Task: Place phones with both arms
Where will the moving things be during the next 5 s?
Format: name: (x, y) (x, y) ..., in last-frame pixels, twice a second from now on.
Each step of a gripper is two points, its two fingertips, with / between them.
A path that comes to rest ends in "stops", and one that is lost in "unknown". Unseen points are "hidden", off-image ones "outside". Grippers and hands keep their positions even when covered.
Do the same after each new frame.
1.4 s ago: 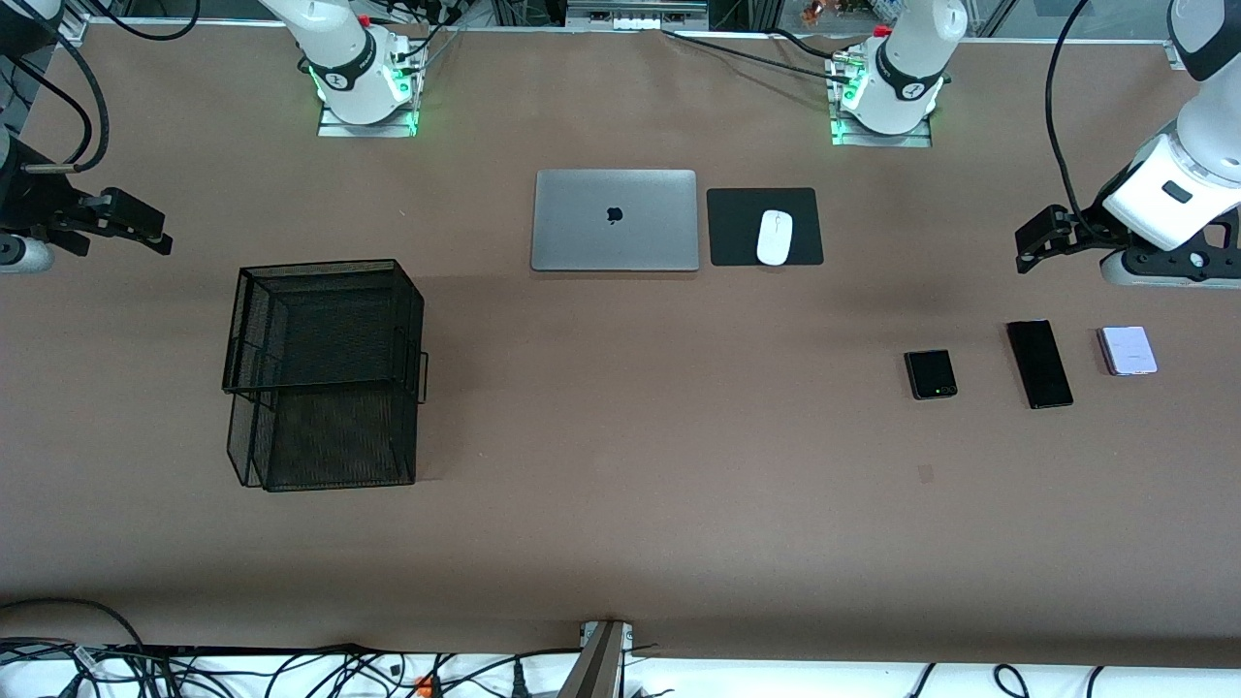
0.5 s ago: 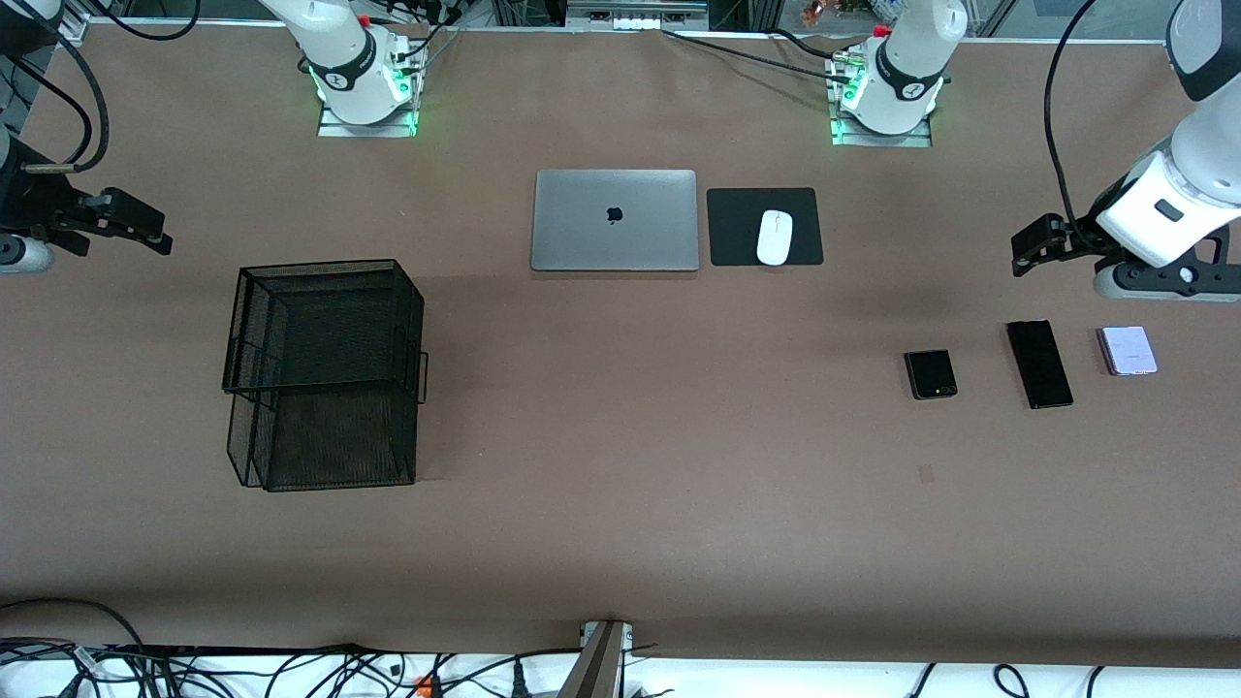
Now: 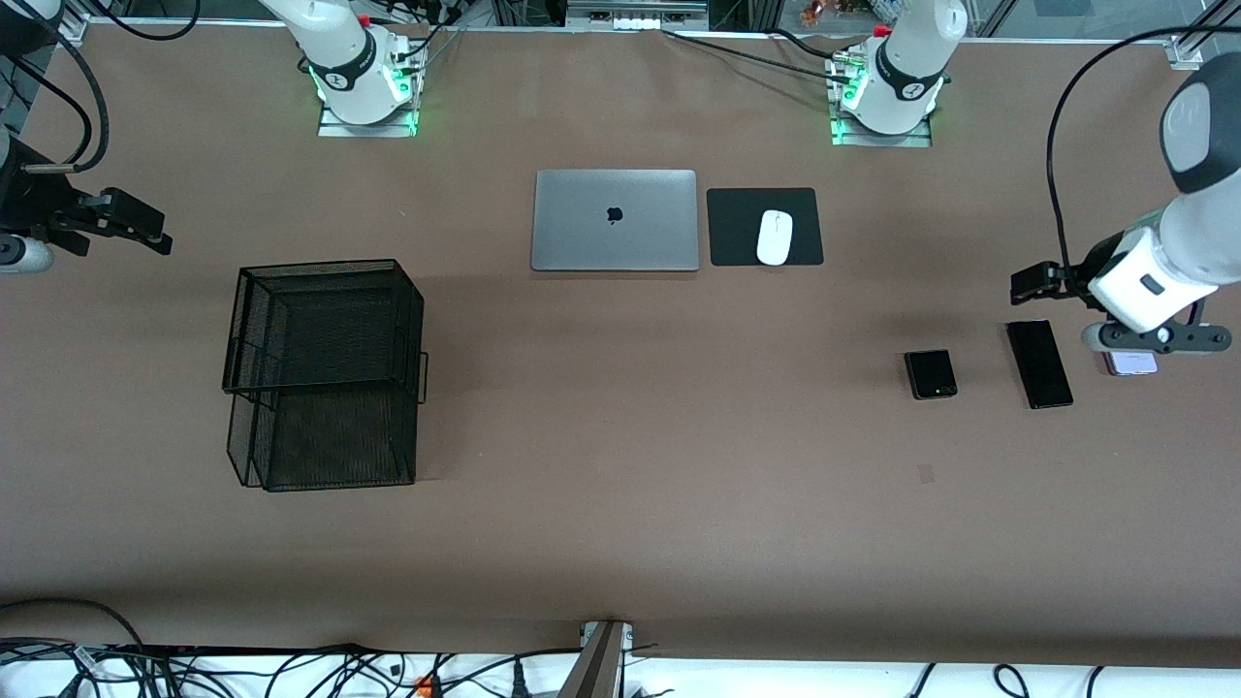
small square black phone: (931, 374) (931, 374) (931, 374) (927, 373) (903, 368) (877, 361) hidden hidden (562, 345) stops
robot's left gripper: (1014, 298)/(1083, 301) (969, 358)/(1028, 360) (922, 372)/(972, 372) (904, 374)/(951, 373) (895, 370)/(936, 370) (804, 347)/(853, 352) (616, 333)/(661, 339) (544, 342)/(584, 346) (543, 349)/(593, 352) (696, 356)/(754, 345) (883, 391)/(948, 383)
robot's right gripper: (90, 250)/(166, 249) (90, 250)/(166, 249) (90, 250)/(166, 249) (90, 250)/(166, 249) (90, 250)/(166, 249) (90, 250)/(165, 249) (90, 249)/(165, 249) (90, 250)/(165, 249) (91, 250)/(166, 249) (174, 280)/(246, 274) (401, 294)/(466, 293)

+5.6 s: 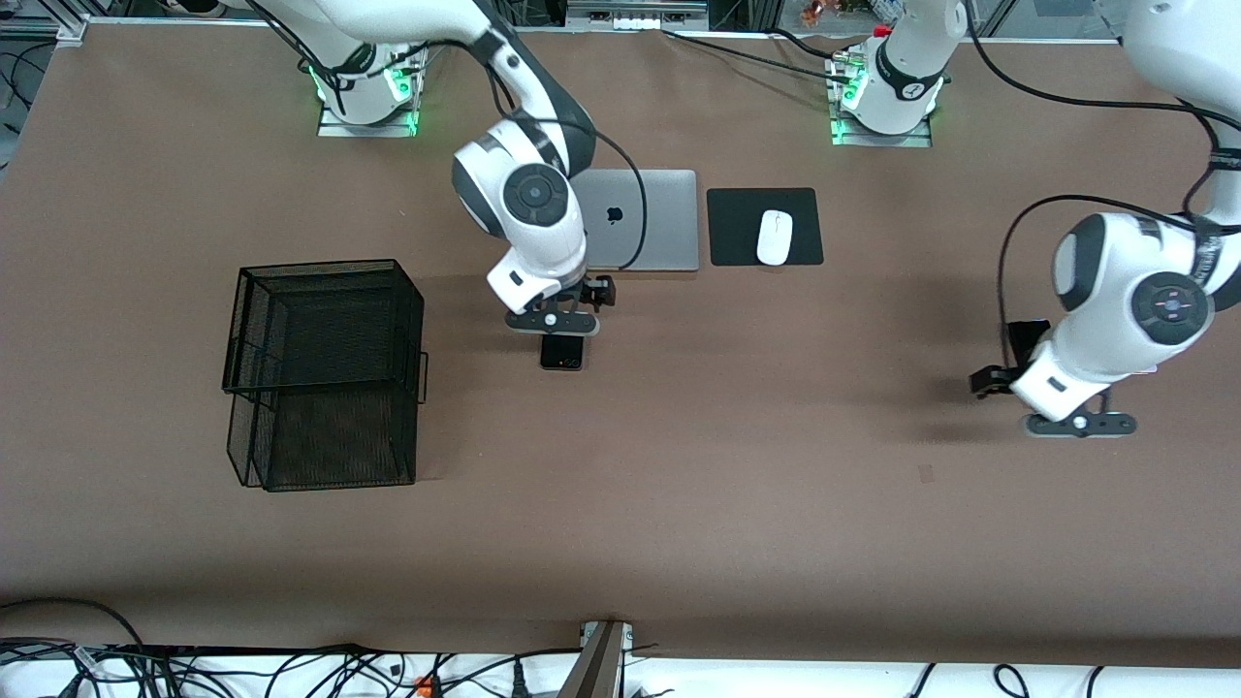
small square black phone: (562, 345) (562, 345) (562, 345) (558, 350) (465, 344) (310, 334) (262, 337) (272, 341) (282, 340) stops
long black smartphone: (1039, 363) (1039, 363) (1039, 363) (1038, 364) (1034, 366) (1045, 359) (915, 345) hidden (589, 339) (583, 347) (582, 352)
robot's left gripper: (980, 393)/(1041, 392) (1025, 375)/(1078, 375) (1016, 366)/(1065, 365) (1011, 365)/(1057, 361) (1013, 369)/(1050, 366) (1021, 358)/(1065, 358) (885, 341)/(933, 350) (675, 329)/(720, 340) (571, 334)/(611, 340) (558, 346)/(601, 352) (620, 348)/(673, 349)
robot's right gripper: (539, 305)/(593, 308) (538, 324)/(587, 326) (539, 332)/(587, 334) (541, 340)/(581, 341) (456, 331)/(506, 333) (286, 334)/(338, 328) (238, 323)/(284, 316) (249, 326)/(294, 322) (213, 332)/(272, 325) (186, 337)/(249, 329) (200, 340)/(263, 334)

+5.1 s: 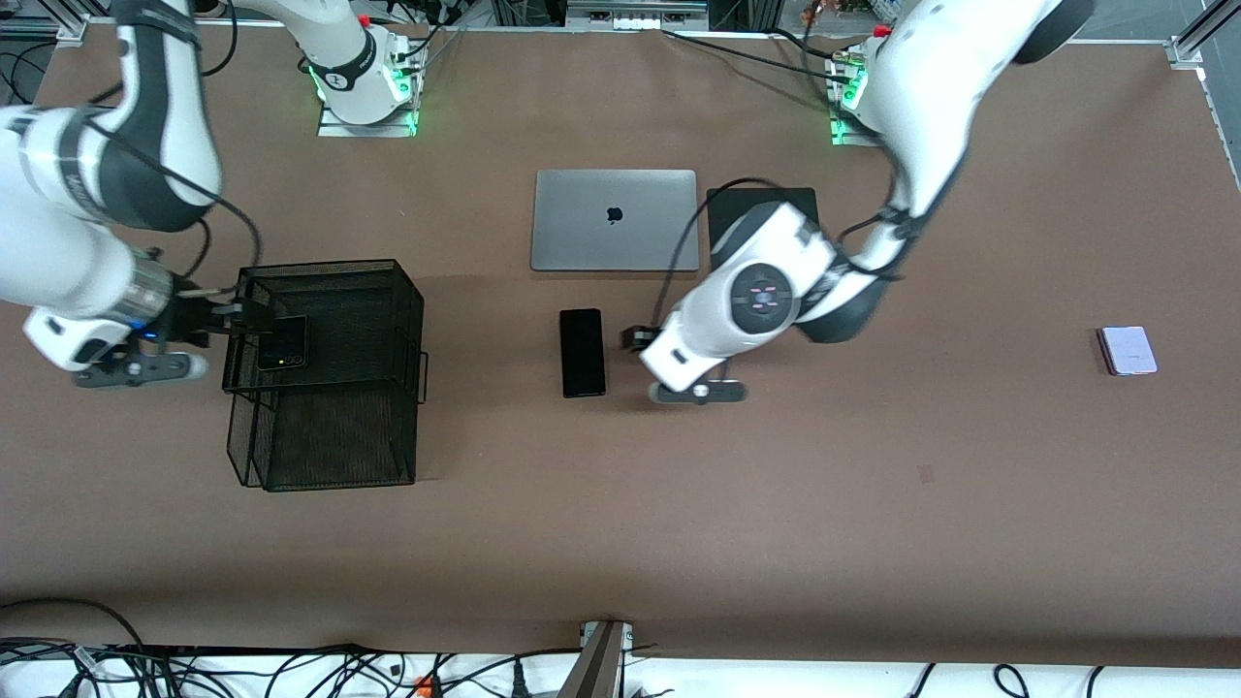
long black smartphone: (582, 353) (582, 353) (582, 353) (573, 350) (564, 346) (553, 343) (451, 328) (351, 314) stops
lavender folded phone: (1127, 349) (1127, 349) (1127, 349) (1127, 349) (1127, 349) (1127, 349) (1127, 349) (1127, 349) (1153, 349) (1151, 355) (1130, 363)
robot's left gripper: (638, 345)/(692, 345) (842, 377)/(902, 368) (1046, 387)/(1105, 377) (1125, 369)/(1177, 364) (1108, 357)/(1154, 355) (1109, 352)/(1155, 349) (1108, 351)/(1152, 342) (1103, 347)/(1140, 340) (1117, 349)/(1157, 344) (1140, 345)/(1188, 347) (1001, 355)/(1052, 369)
robot's right gripper: (211, 341)/(274, 334) (373, 349)/(434, 347) (545, 331)/(598, 328) (554, 348)/(603, 344) (562, 352)/(601, 348) (529, 334)/(575, 334) (372, 302)/(422, 306) (334, 303)/(377, 300) (328, 310)/(381, 306) (287, 314)/(345, 311) (211, 290)/(275, 290)

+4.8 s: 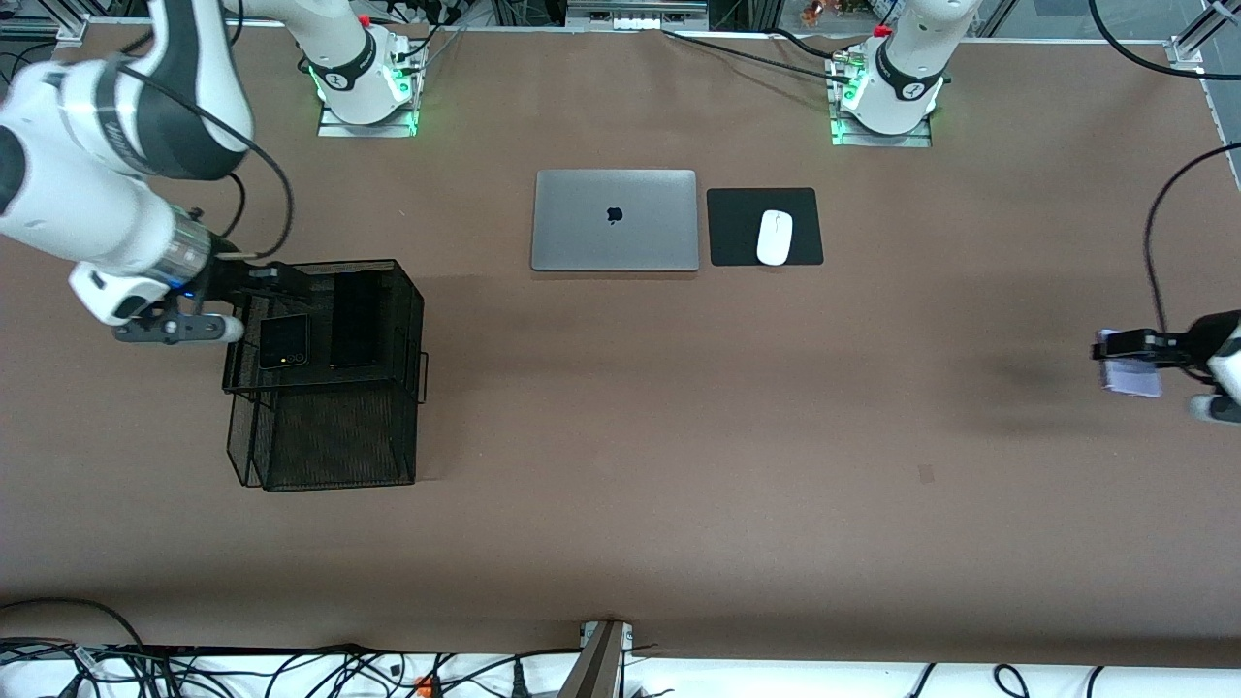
lavender folded phone: (1130, 363) hidden hidden (592, 337) stops
robot's left gripper: (1093, 352)/(1143, 360) (836, 333)/(887, 349) (617, 316)/(664, 324) (556, 325)/(597, 331) (559, 330)/(606, 339) (633, 342)/(686, 345) (846, 347)/(905, 355) (1027, 333)/(1101, 356) (1063, 302)/(1146, 314) (1030, 278)/(1110, 282) (1034, 264)/(1113, 267)
robot's right gripper: (244, 300)/(305, 299) (194, 288)/(261, 288) (193, 288)/(261, 288) (194, 288)/(262, 288) (196, 289)/(264, 289) (218, 291)/(285, 291) (376, 299)/(437, 307) (529, 312)/(584, 321) (555, 330)/(604, 340) (555, 338)/(603, 347) (562, 343)/(603, 351)

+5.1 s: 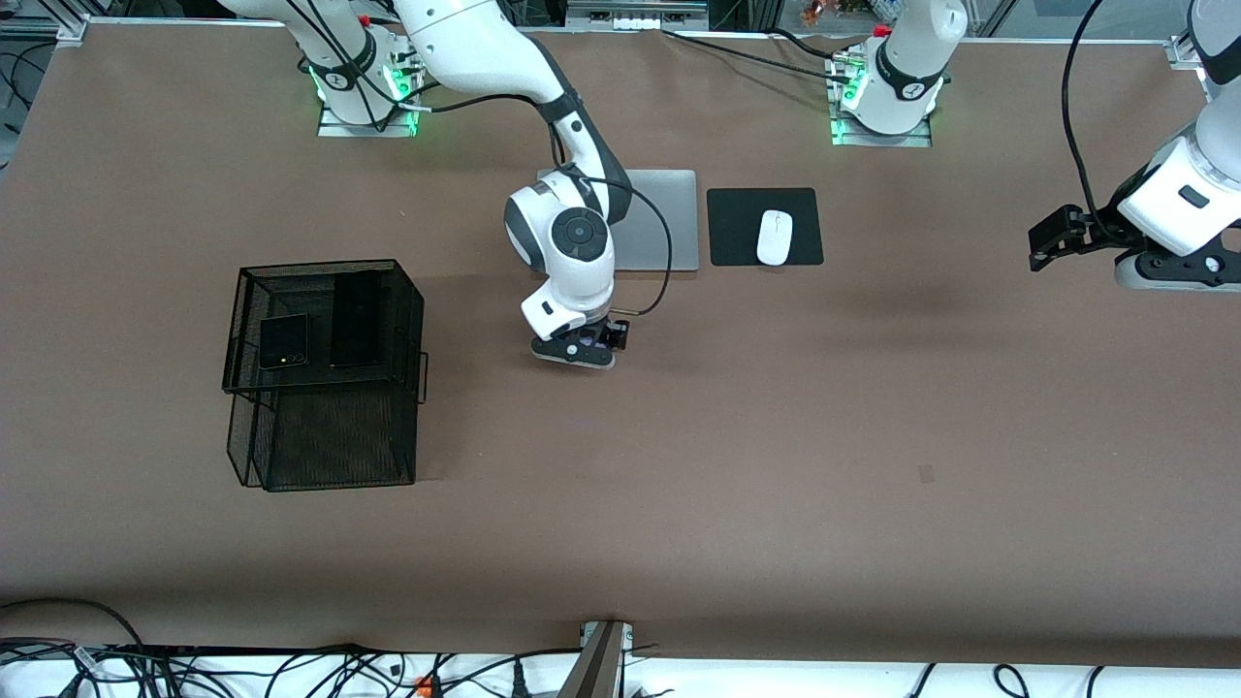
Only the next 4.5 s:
lavender folded phone: (584, 339) (547, 344) (388, 382) (315, 426) (323, 432) (331, 439) stops
robot's right gripper: (564, 343)/(605, 351) (525, 333)/(573, 344) (341, 386)/(395, 390) (291, 439)/(341, 437) (308, 450)/(356, 449) (287, 432)/(343, 431) (233, 377)/(293, 376) (161, 302)/(230, 302) (83, 235)/(156, 241) (85, 234)/(159, 239)

